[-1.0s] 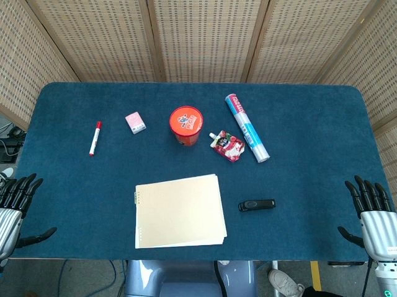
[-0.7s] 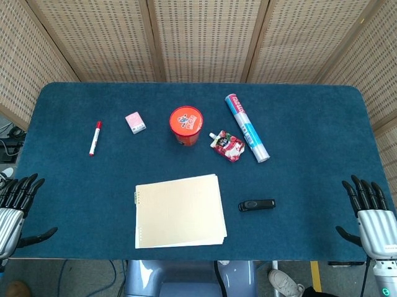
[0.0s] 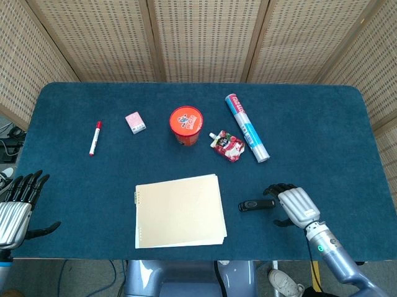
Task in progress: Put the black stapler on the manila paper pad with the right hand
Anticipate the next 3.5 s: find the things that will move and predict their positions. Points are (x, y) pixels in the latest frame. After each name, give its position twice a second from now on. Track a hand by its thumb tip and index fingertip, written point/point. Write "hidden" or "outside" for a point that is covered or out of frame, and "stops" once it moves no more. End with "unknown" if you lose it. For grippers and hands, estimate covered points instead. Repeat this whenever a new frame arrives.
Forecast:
black stapler: (257, 205) (257, 205) (257, 205) (242, 199) (216, 199) (192, 212) (187, 214) (187, 214)
right robot hand: (275, 222)/(264, 193) (255, 217)/(246, 194) (254, 213)/(246, 196) (239, 207)/(230, 190) (212, 207)/(201, 193) (186, 219)/(175, 209) (187, 213)/(172, 194) (257, 192)/(237, 162)

